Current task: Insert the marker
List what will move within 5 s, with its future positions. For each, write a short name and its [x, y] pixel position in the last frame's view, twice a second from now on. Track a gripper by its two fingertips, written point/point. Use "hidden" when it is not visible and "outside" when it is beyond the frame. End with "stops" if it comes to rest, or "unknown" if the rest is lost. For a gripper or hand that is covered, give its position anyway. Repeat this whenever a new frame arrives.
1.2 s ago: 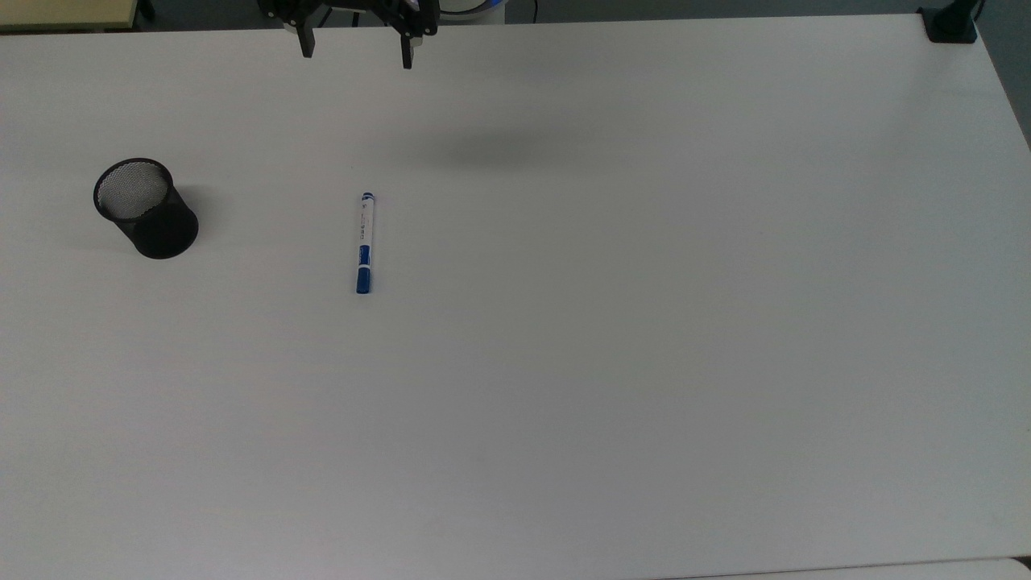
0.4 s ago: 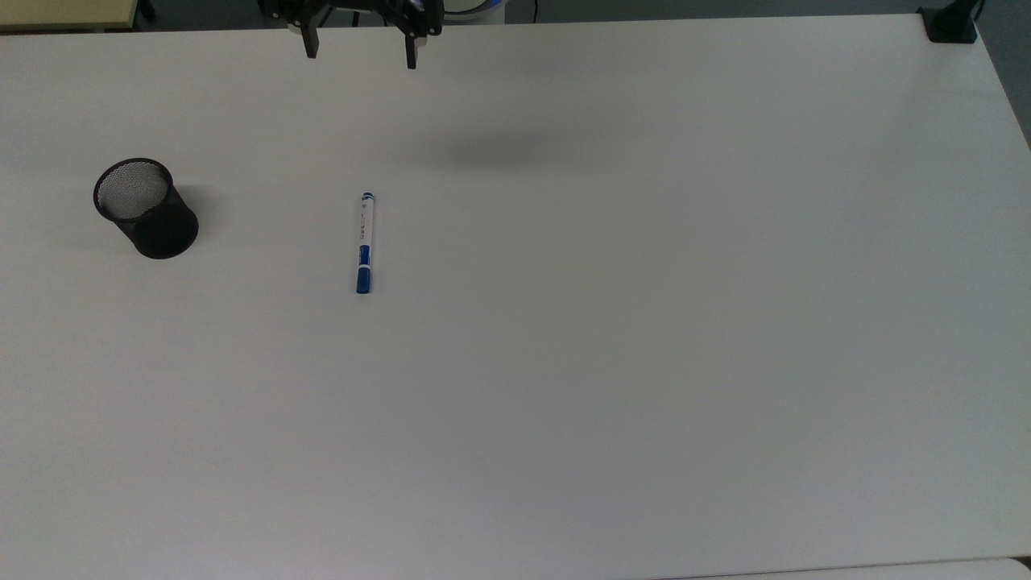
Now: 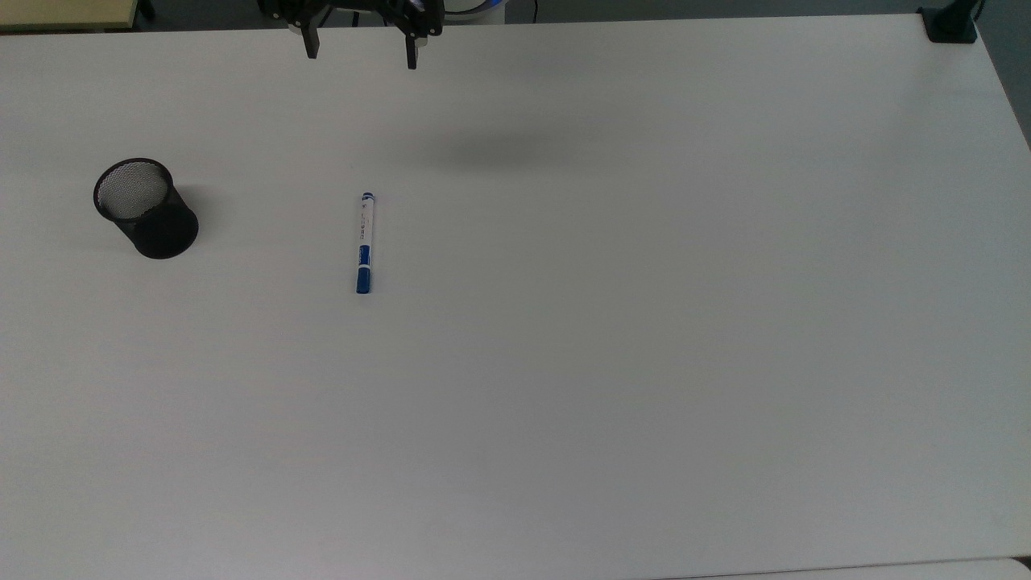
blue and white marker: [366, 243] [366, 243] [366, 243] [366, 243] [366, 243] [363, 244] [359, 246] [277, 208] [163, 176] [107, 184] [100, 197]
gripper: [319, 53]/[410, 63] [291, 61]/[383, 61] [269, 153]/[355, 154] [282, 231]/[360, 235] [315, 273]/[384, 283] [339, 285]/[369, 290] [347, 287]/[360, 289] [263, 239]/[277, 243] [117, 196]/[133, 202] [55, 197]/[70, 203] [62, 213]/[76, 219]

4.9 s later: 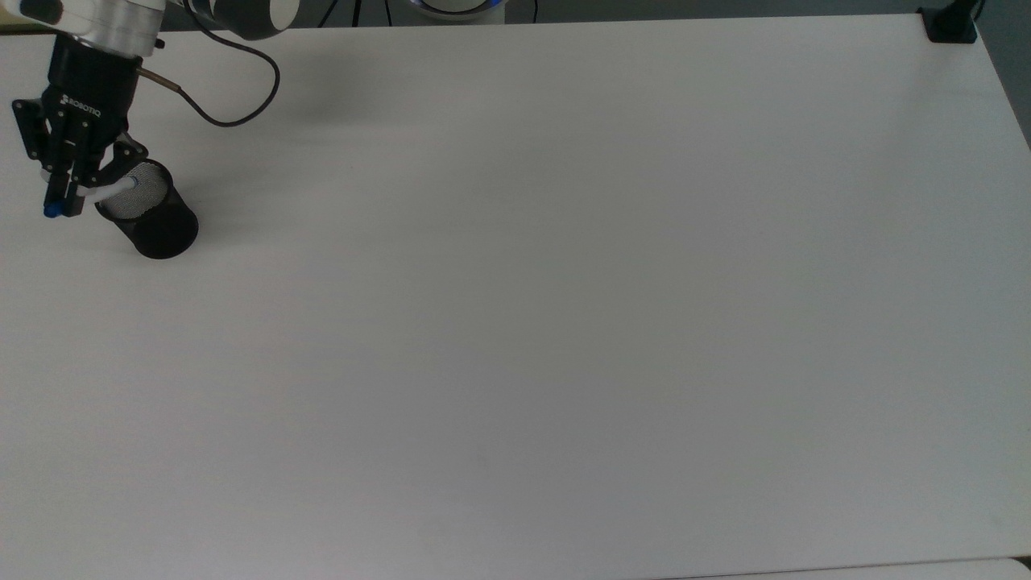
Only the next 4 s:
blue and white marker: [90, 197] [128, 198] [127, 197] [117, 190] [114, 192] stops
gripper: [51, 210]/[65, 216] [95, 212]/[107, 218] [94, 210]/[107, 216] [62, 189]/[105, 208] [45, 171]/[119, 203] [26, 164]/[101, 198] [46, 147]/[112, 185] [182, 105]/[245, 148] [288, 60]/[360, 96]

